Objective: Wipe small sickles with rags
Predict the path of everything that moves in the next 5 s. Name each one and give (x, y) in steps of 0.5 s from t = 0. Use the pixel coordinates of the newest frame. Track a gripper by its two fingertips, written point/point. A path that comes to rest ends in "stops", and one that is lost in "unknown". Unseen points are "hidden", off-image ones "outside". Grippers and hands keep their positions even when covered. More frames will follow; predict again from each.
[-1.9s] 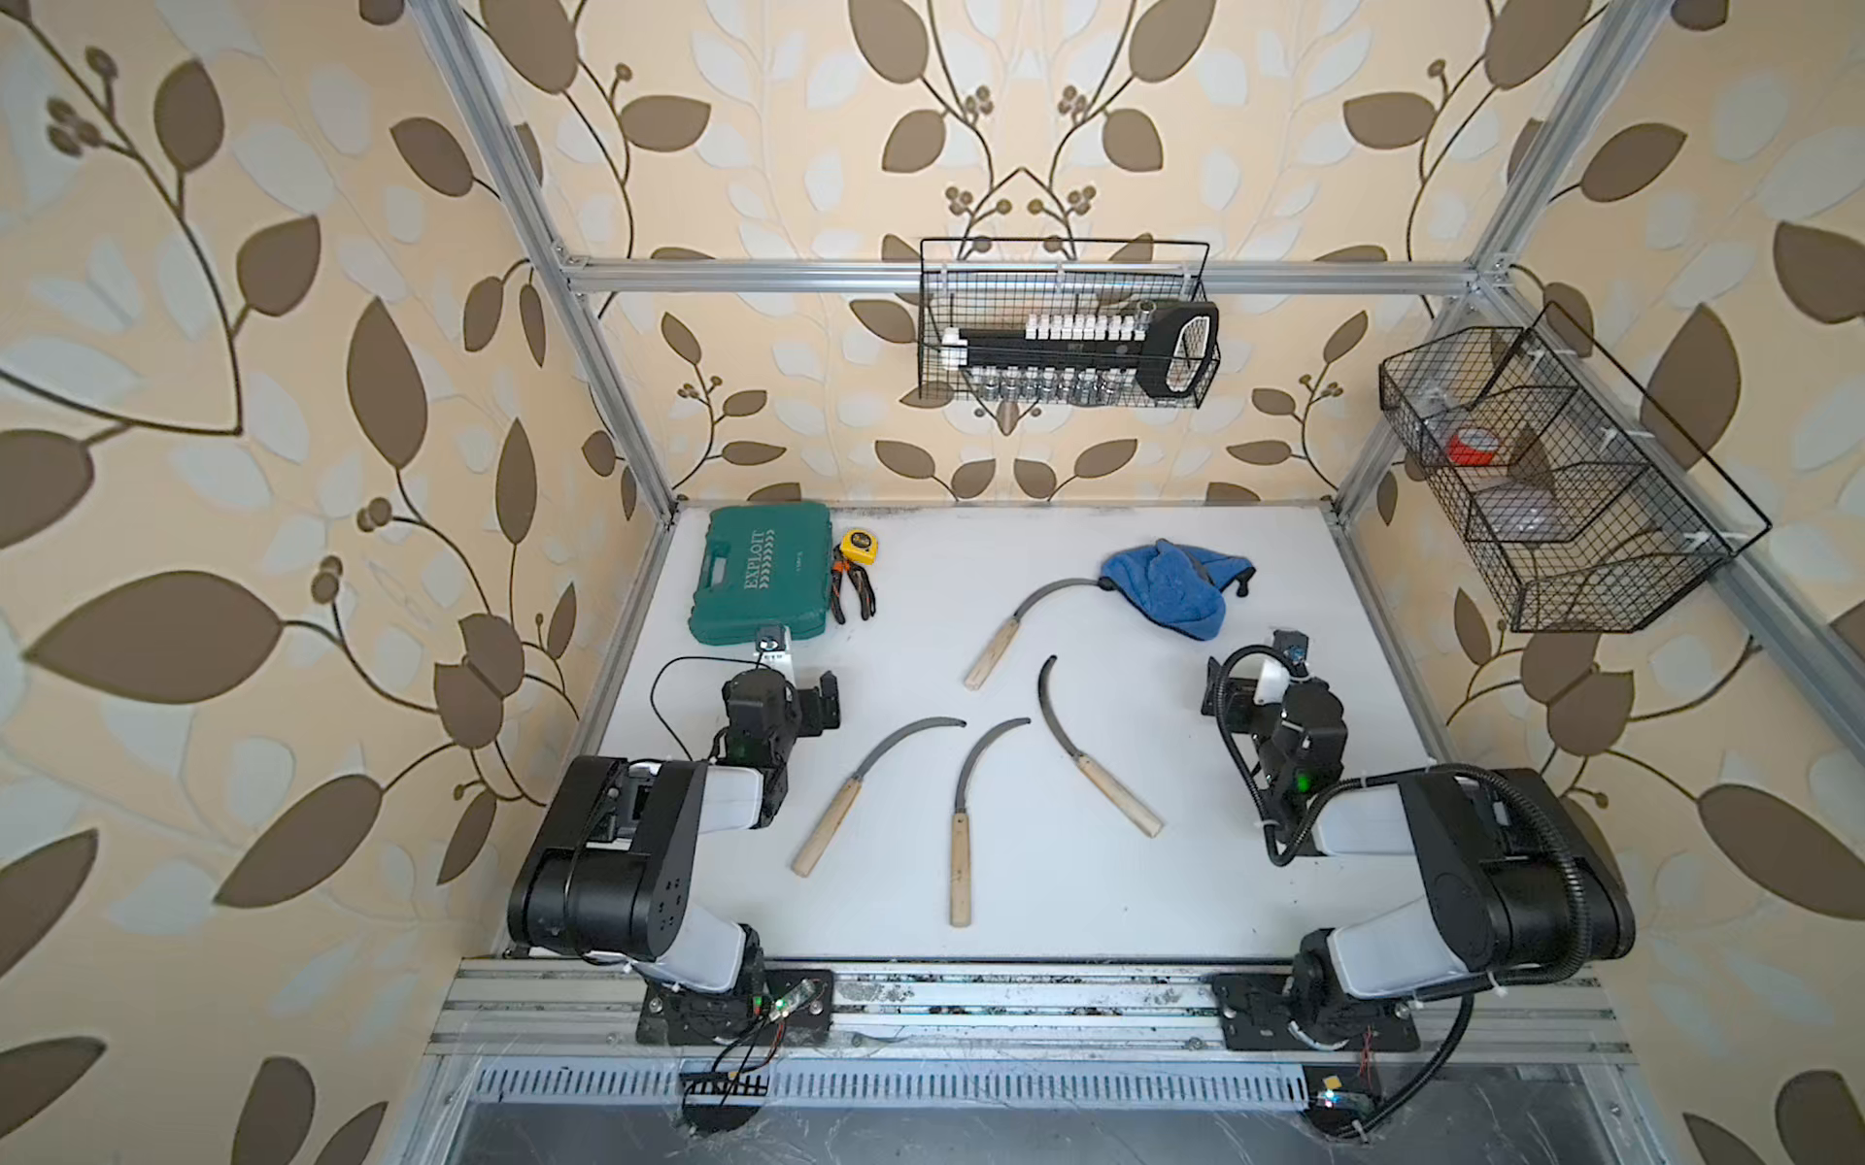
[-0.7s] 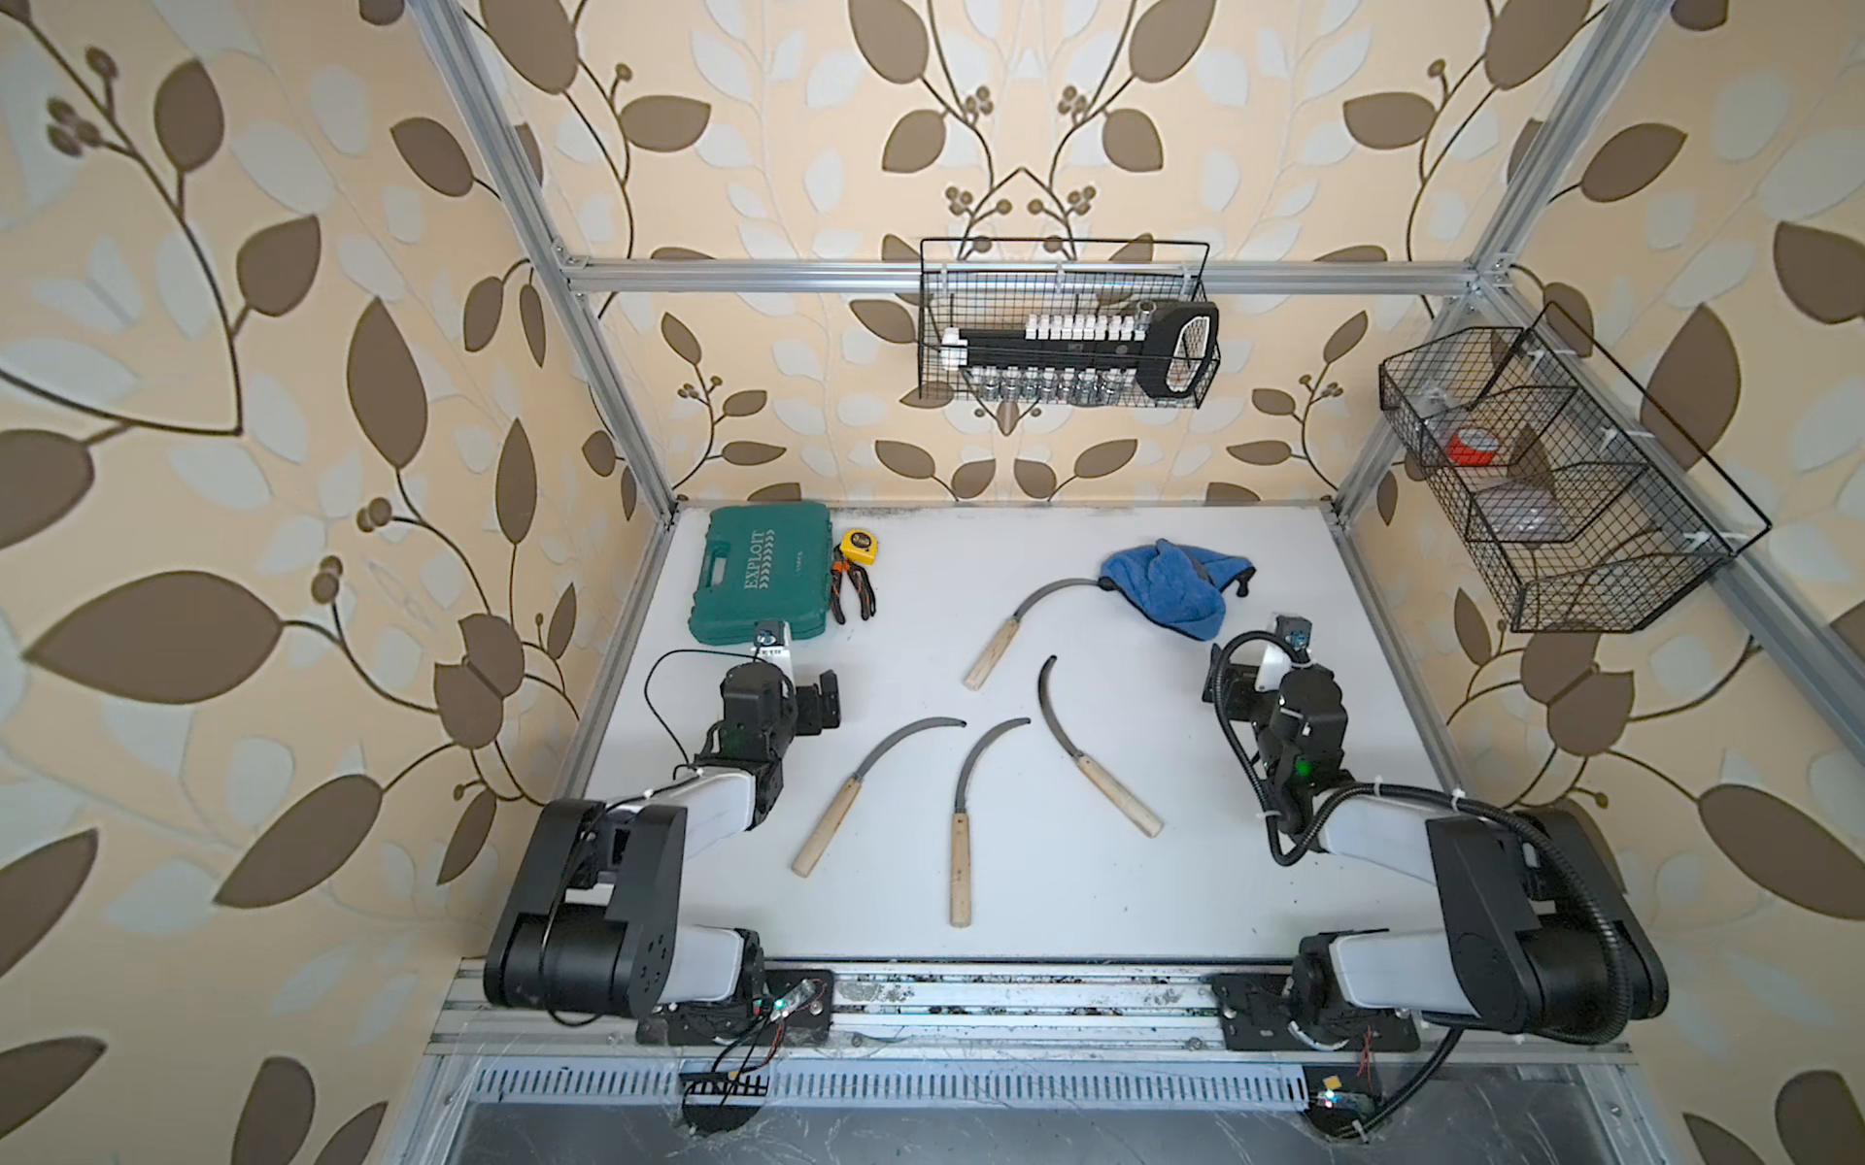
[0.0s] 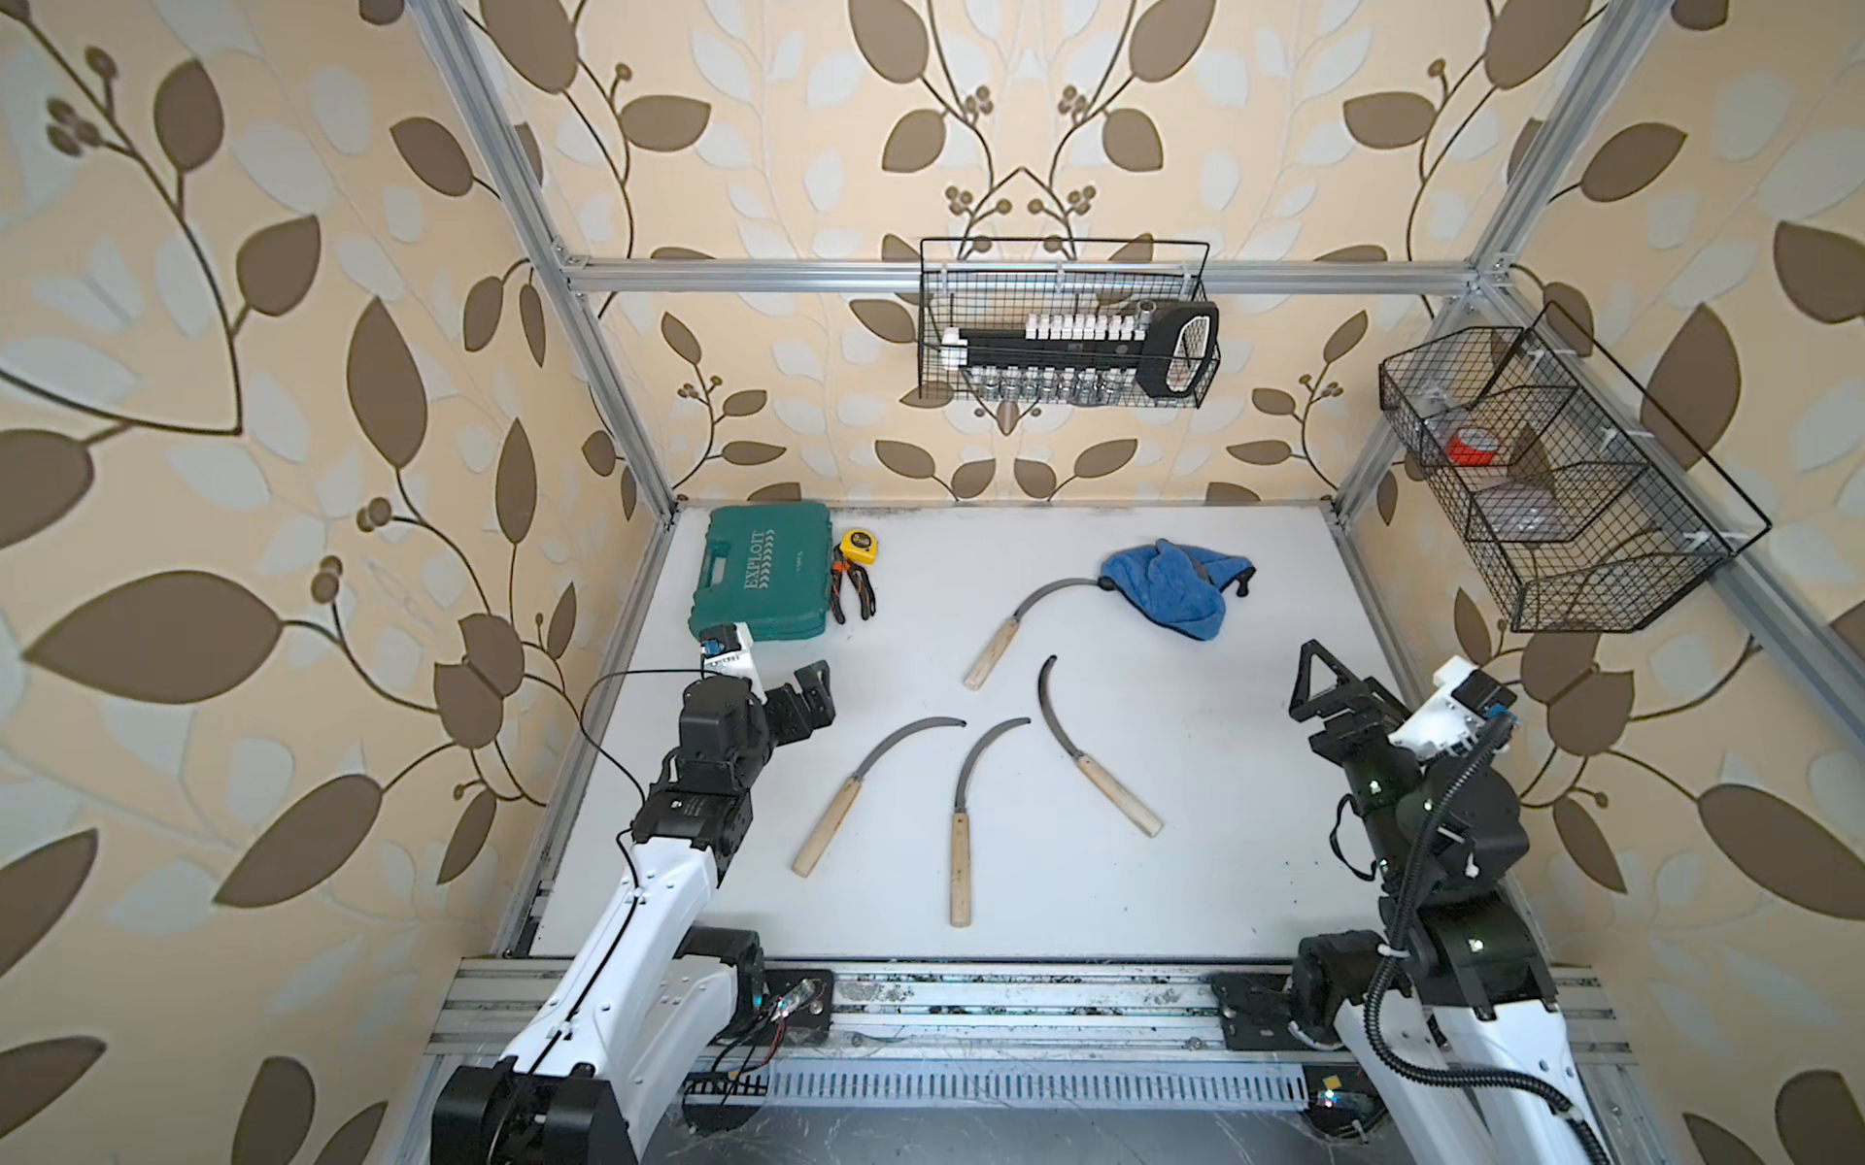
blue rag: (1174, 582) (1174, 582) (1173, 584) (1172, 589) (1174, 597) (1224, 629) (1341, 667) (1287, 670) (1245, 673) (1247, 673) (1233, 661)
robot's left gripper: (755, 687)/(823, 667) (734, 718)/(800, 689) (722, 730)/(787, 694) stops
robot's right gripper: (1306, 645)/(1359, 680) (1205, 613)/(1265, 652) (1175, 537)/(1231, 567) (1144, 545)/(1190, 563) (1212, 582)/(1213, 582) (1314, 569)/(1316, 570) (1375, 552)/(1377, 554) (1193, 598)/(1195, 598) (1272, 631)/(1273, 632) (1243, 654)/(1295, 705) (1250, 674)/(1296, 730)

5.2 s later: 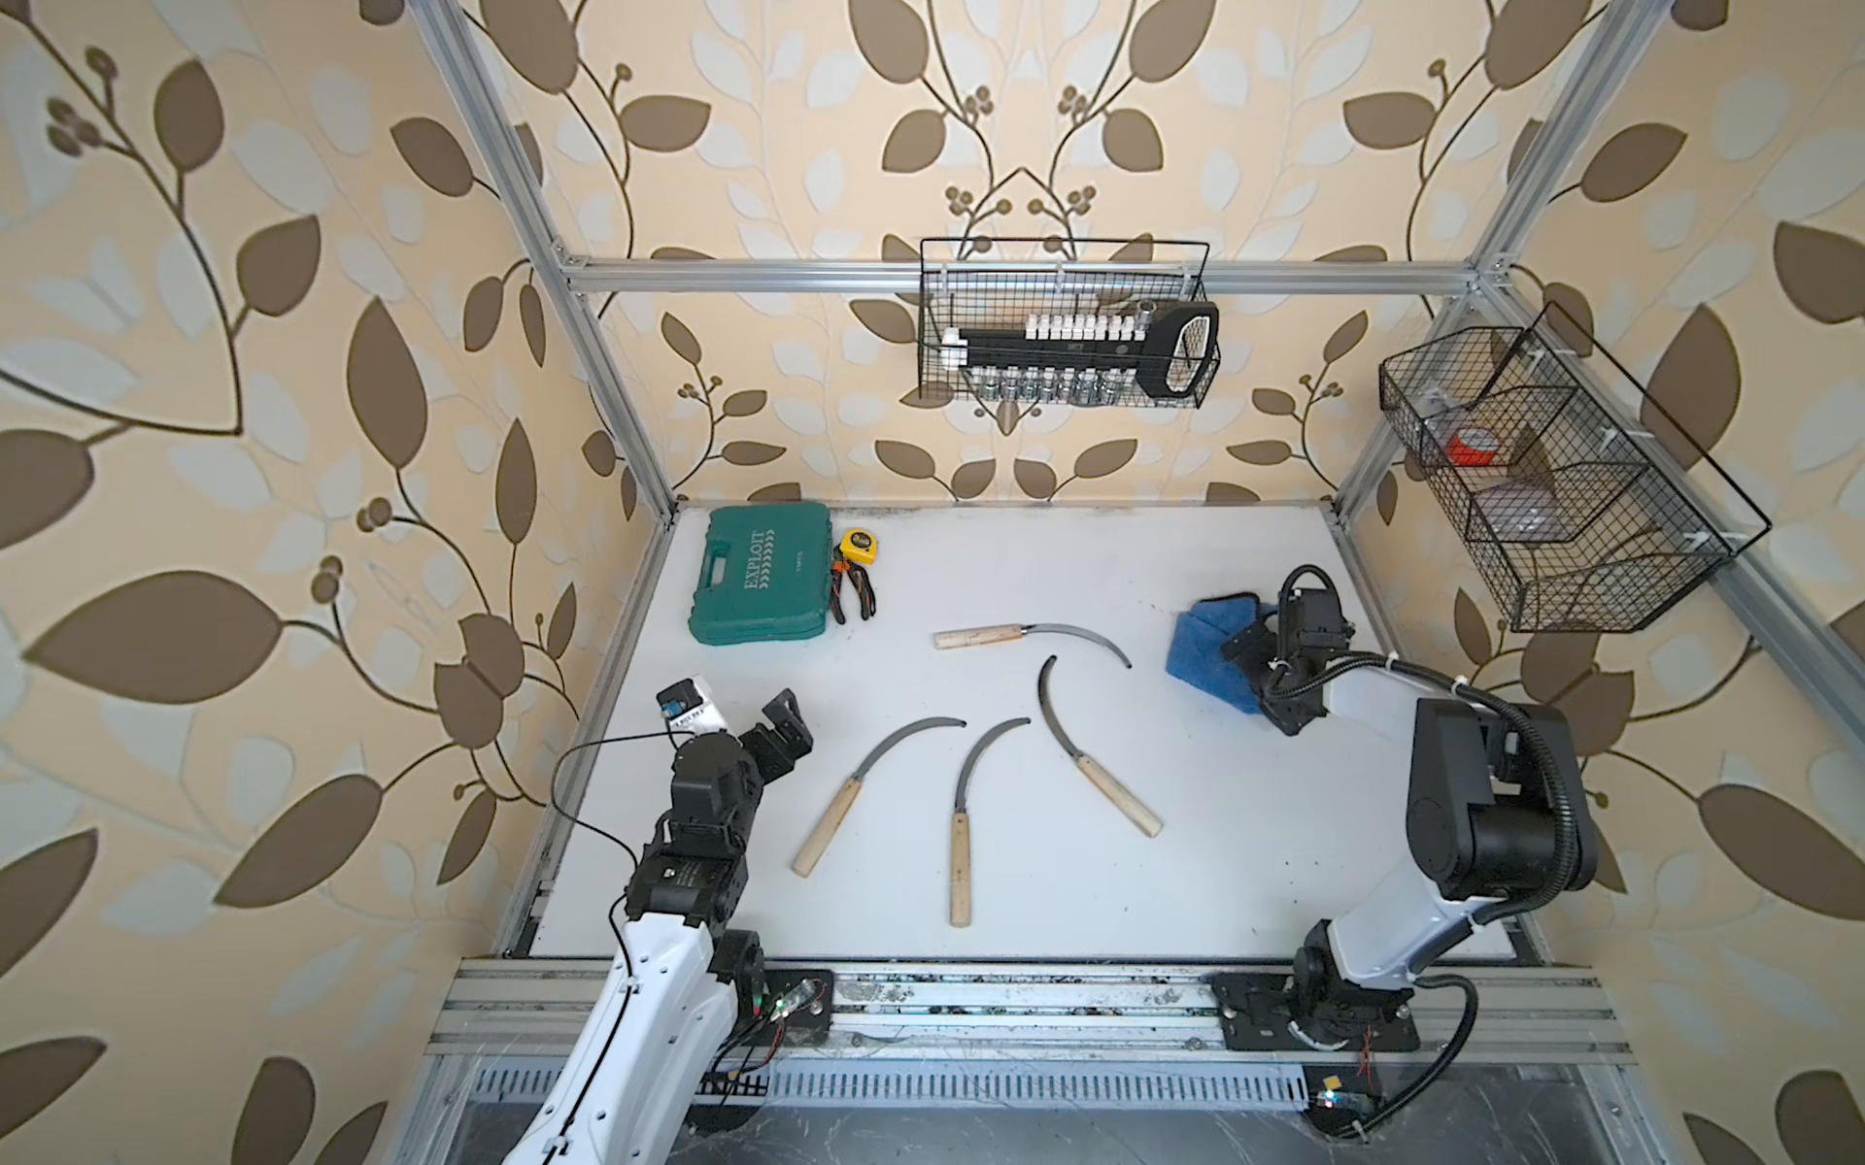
blue rag: (1224, 652) (1177, 623) (1130, 597) (1117, 585) (1122, 584) (1140, 590) (1157, 597) (1174, 604) (1191, 610) (1185, 628) (1173, 647)
robot's left gripper: (723, 732)/(787, 696) (724, 731)/(788, 695) (724, 731)/(788, 695) (727, 731)/(791, 696) (729, 731)/(793, 696) (729, 732)/(794, 697) (730, 730)/(794, 695) (740, 728)/(802, 695) (751, 756)/(813, 713) (776, 844)/(852, 811) (778, 867)/(849, 834)
robot's right gripper: (1230, 652)/(1273, 706) (1171, 631)/(1219, 674) (1113, 608)/(1175, 625) (1098, 584)/(1159, 593) (1115, 550)/(1182, 561) (1086, 584)/(1147, 587) (1123, 594)/(1176, 608) (1144, 610)/(1149, 611) (1180, 601)/(1186, 603) (1153, 652)/(1160, 653) (1147, 668)/(1153, 669)

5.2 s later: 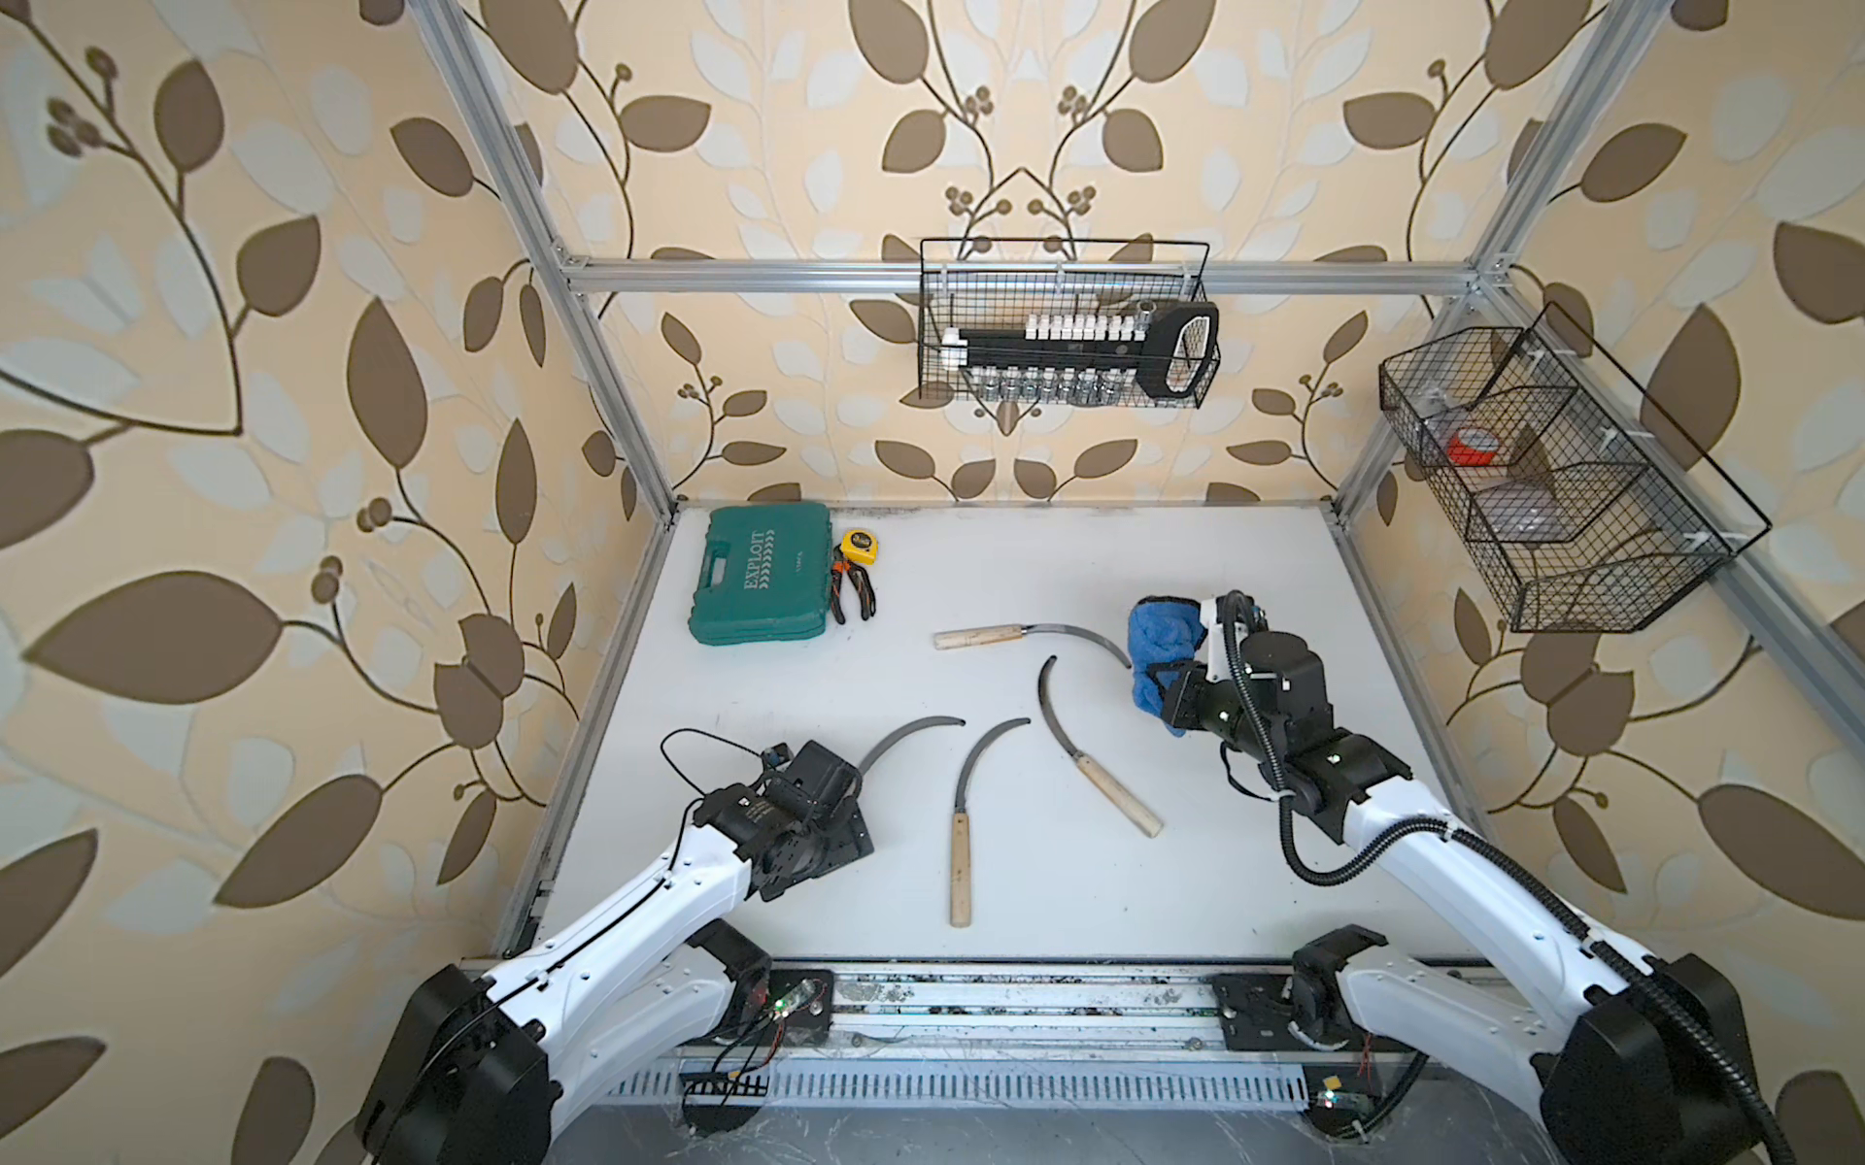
blue rag: (1169, 655) (1169, 666) (1170, 672) (1174, 673) (1199, 672) (1247, 676) (1287, 682) stops
small sickle with wooden handle: (854, 786) (851, 776) (846, 775) (833, 776) (890, 730) (1024, 657) (1097, 684) (1084, 700) (1072, 716) stops
robot's left gripper: (791, 867)/(857, 837) (815, 868)/(863, 848) (821, 878)/(861, 862) (827, 873)/(847, 866) (839, 828)/(858, 822) (996, 741)/(1015, 746) (1059, 737)/(1075, 747) (1022, 782)/(1036, 792) stops
robot's right gripper: (1150, 670)/(1156, 670) (1150, 683)/(1155, 684) (1153, 687)/(1159, 688) (1154, 691)/(1160, 691) (1172, 689)/(1178, 690) (1223, 687)/(1228, 689) (1265, 690)/(1270, 693) stops

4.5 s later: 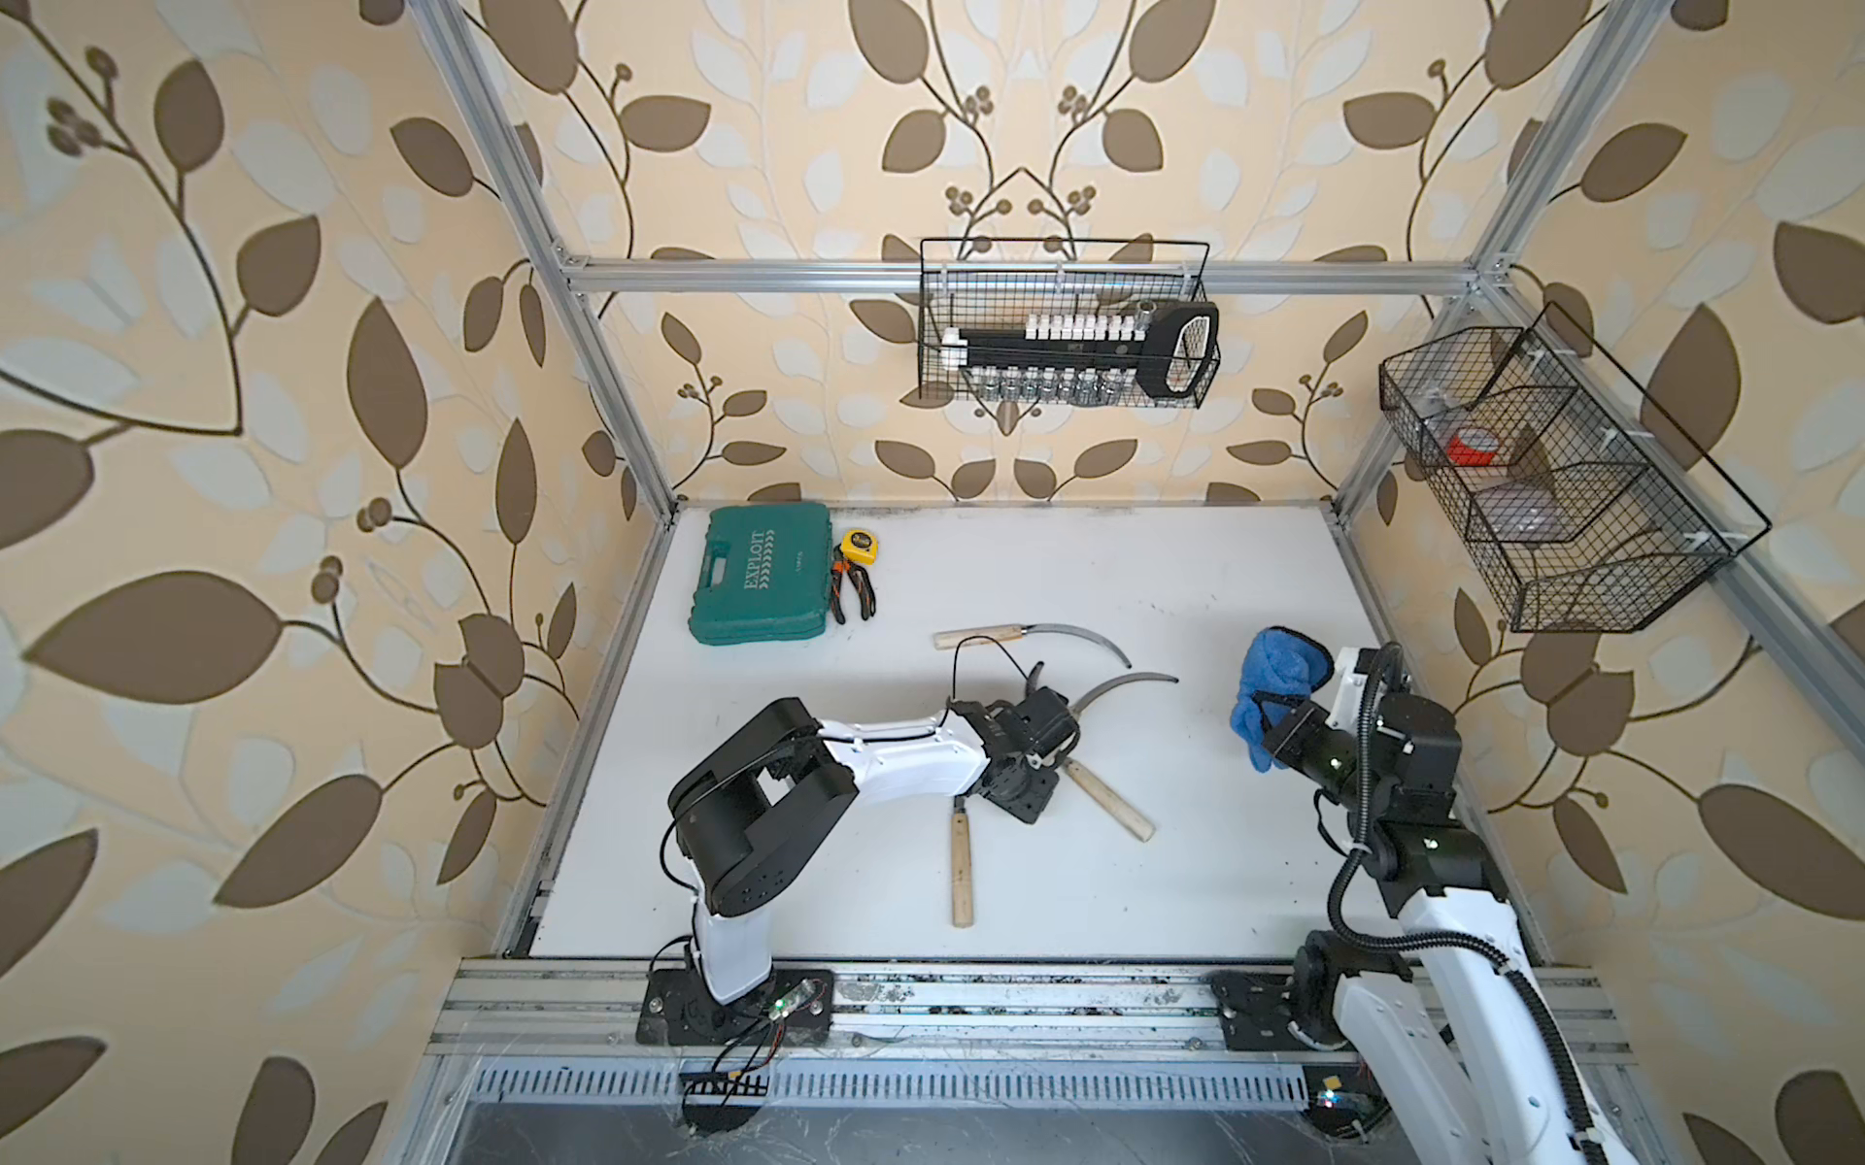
blue rag: (1279, 690) (1279, 690) (1279, 690) (1279, 690) (1279, 690) (1226, 692) (1149, 690) (1126, 690) (1102, 700) (1103, 707) (1082, 720)
robot's left gripper: (1008, 783)/(1036, 800) (1013, 775)/(1035, 788) (1016, 766)/(1041, 779) (1016, 766)/(1040, 779) (1015, 771)/(1037, 783) (1014, 764)/(1029, 772) (1013, 751)/(1027, 763) (1028, 757)/(1041, 772) (1053, 743)/(1066, 758) (1064, 736)/(1077, 750) (1043, 749)/(1056, 764)
robot's right gripper: (1256, 698)/(1260, 700) (1254, 698)/(1259, 701) (1254, 698)/(1258, 701) (1254, 698)/(1258, 702) (1253, 699)/(1258, 702) (1235, 704)/(1240, 706) (1123, 697)/(1129, 698) (1110, 703)/(1116, 703) (1090, 716)/(1096, 716) (1079, 725)/(1085, 725) (1094, 730)/(1100, 730)

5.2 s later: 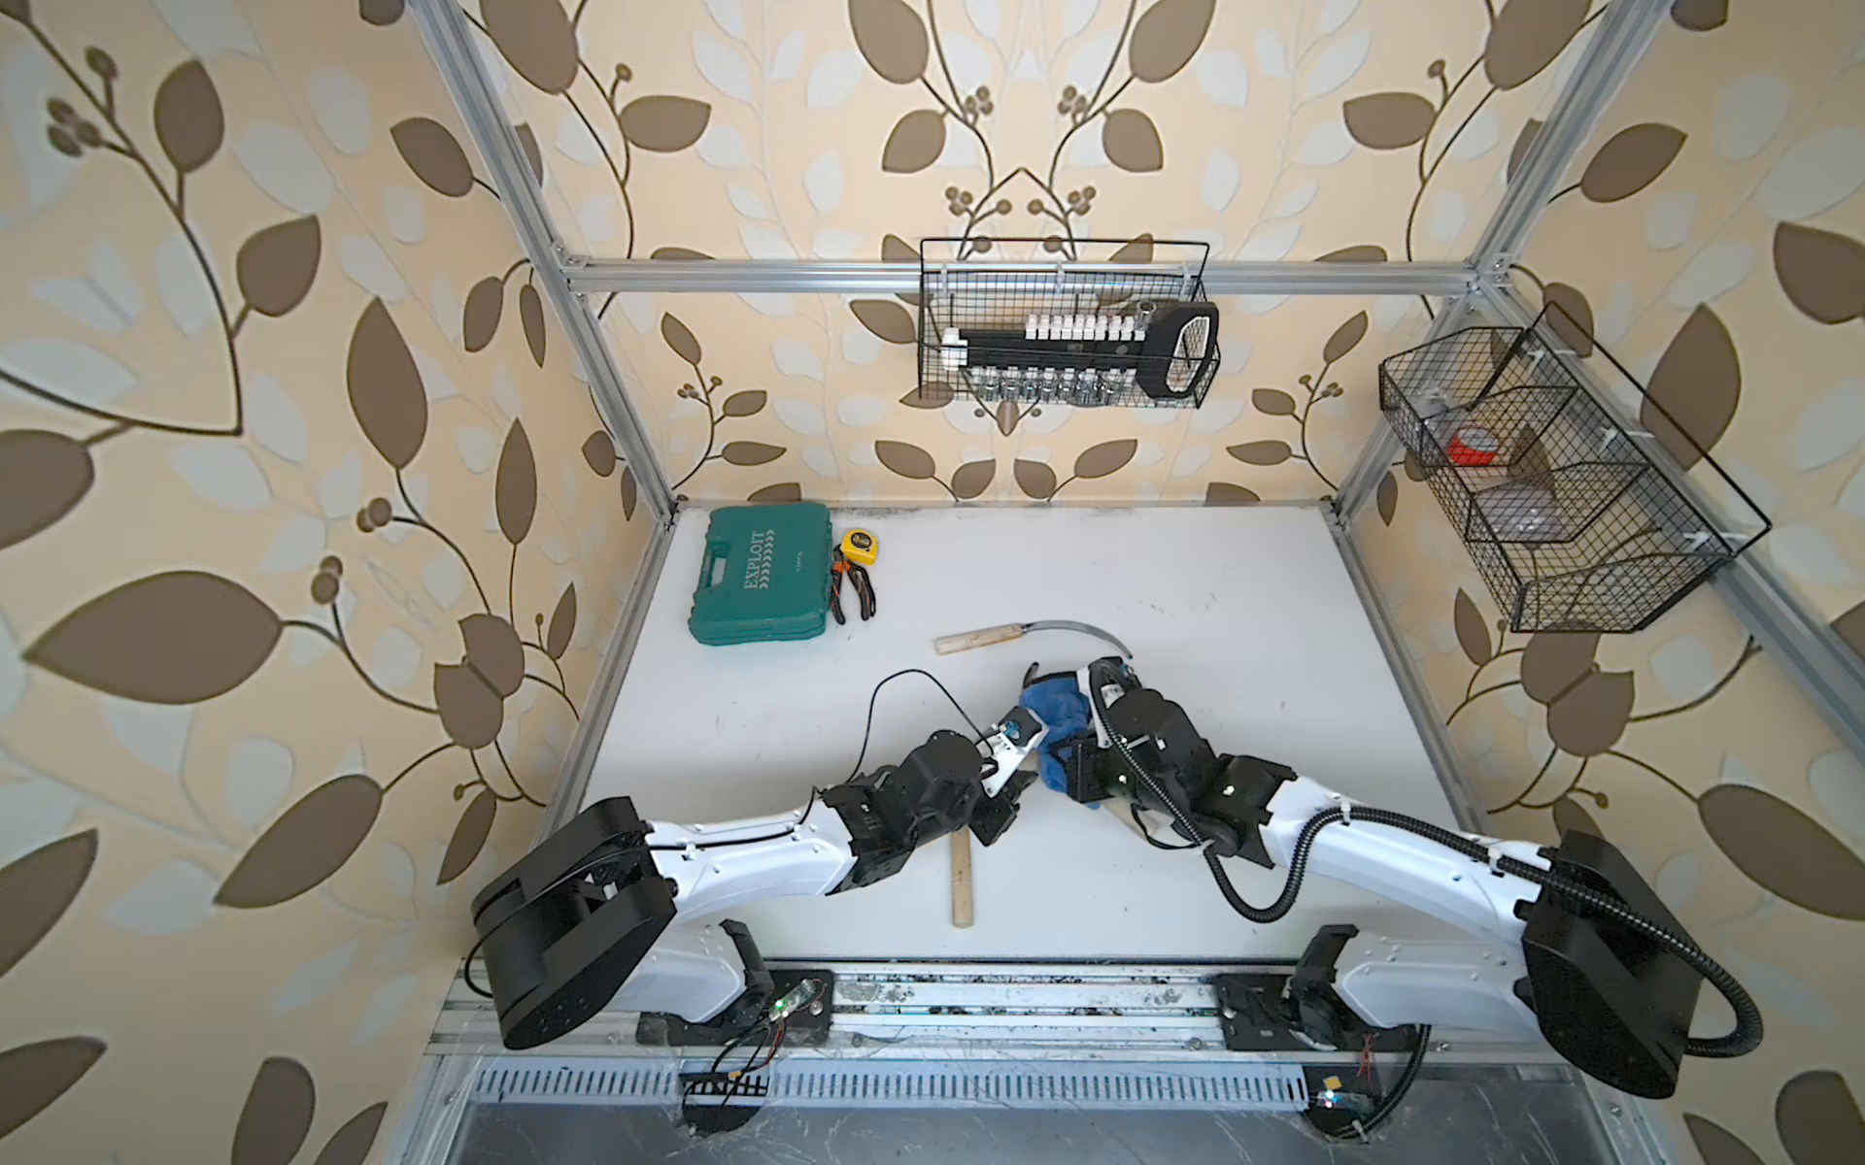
blue rag: (1064, 728) (1087, 731) (1040, 728) (1061, 722) (1037, 716) (1138, 702) (1221, 705) (1196, 705) (1154, 682) stops
small sickle with wooden handle: (1049, 746) (1059, 748) (1040, 740) (1043, 740) (1037, 740) (1060, 730) (1081, 722) stops
robot's right gripper: (1053, 749)/(1059, 748) (1072, 740)/(1077, 740) (1032, 746)/(1039, 745) (1051, 734)/(1057, 733) (1030, 729)/(1036, 728) (1155, 661)/(1161, 663) (1210, 705)/(1217, 708) (1187, 710)/(1193, 713) (1114, 686)/(1120, 687) (1122, 689)/(1128, 690) (1151, 692)/(1157, 694)

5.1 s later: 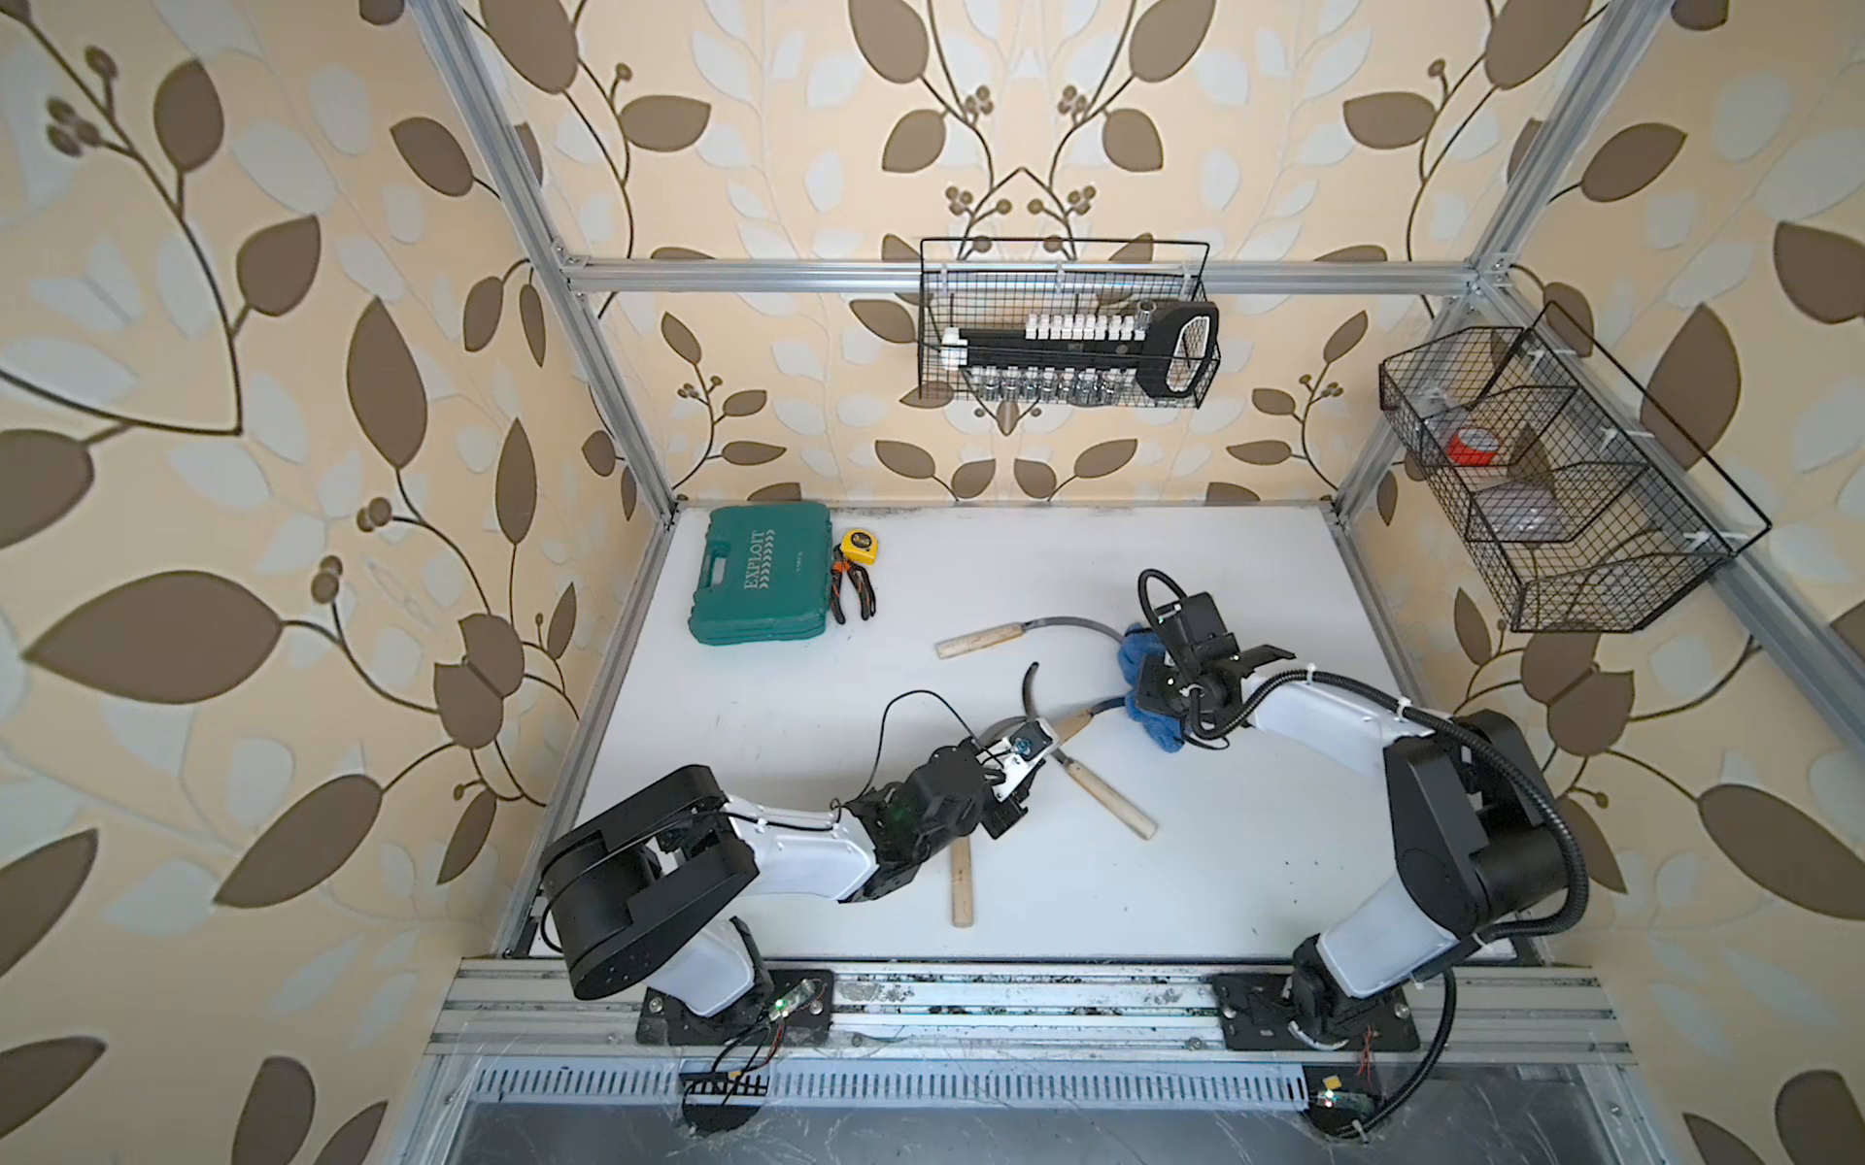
blue rag: (1157, 687) (1145, 683) (1134, 679) (1123, 676) (1117, 678) (1110, 681) (1159, 683) (1151, 689) (1128, 681) (1108, 680) (1096, 679)
robot's right gripper: (1148, 691)/(1154, 693) (1202, 657)/(1210, 659) (1183, 679)/(1190, 681) (1109, 684)/(1116, 684) (1184, 690)/(1190, 692) (1123, 685)/(1130, 686) (1174, 687)/(1181, 689) (1128, 681)/(1135, 682) (1147, 681)/(1154, 683) (1141, 690)/(1147, 691) (1106, 676)/(1113, 677)

